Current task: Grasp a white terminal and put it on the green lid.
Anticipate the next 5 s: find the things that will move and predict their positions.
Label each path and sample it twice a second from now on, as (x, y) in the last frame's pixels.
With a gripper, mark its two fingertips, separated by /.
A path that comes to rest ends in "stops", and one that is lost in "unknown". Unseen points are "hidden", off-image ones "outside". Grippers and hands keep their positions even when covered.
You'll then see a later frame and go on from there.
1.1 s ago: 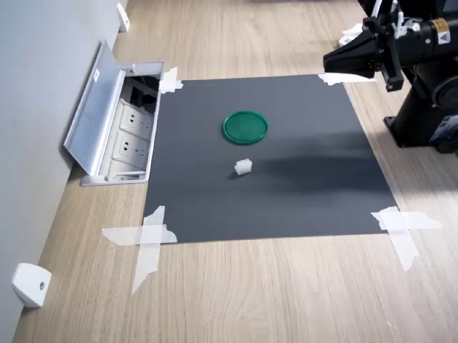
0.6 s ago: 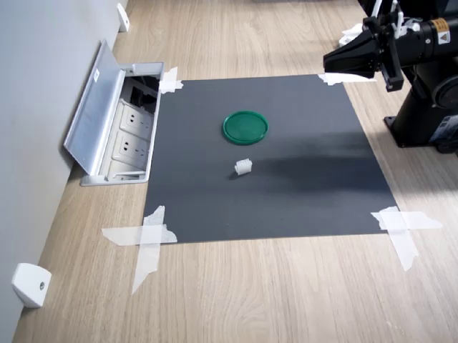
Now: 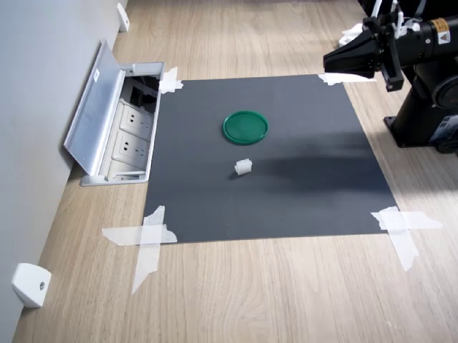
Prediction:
white terminal: (243, 167) (243, 167) (243, 167) (243, 167) (243, 167) (243, 167) (243, 167) (243, 167) (243, 161) (240, 131) (252, 120)
black robot gripper: (325, 69)/(324, 59) (325, 69)/(324, 59) (307, 81)/(304, 74) (288, 93)/(283, 88) (276, 118)/(267, 107) (266, 146)/(251, 127) (255, 174)/(235, 146) (255, 180)/(236, 154) (248, 174)/(237, 157) (242, 137)/(238, 129) (254, 125)/(250, 117)

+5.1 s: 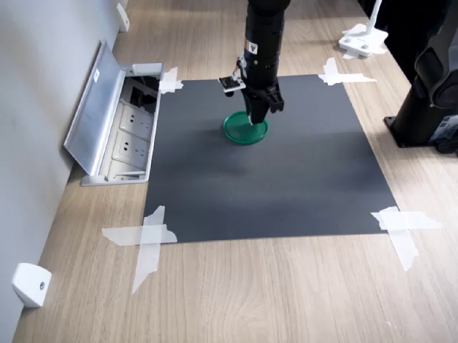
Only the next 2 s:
black robot gripper: (257, 123)/(252, 115) (258, 126)/(247, 111) (271, 107)/(258, 89) (300, 55)/(295, 39) (318, 23)/(316, 9)

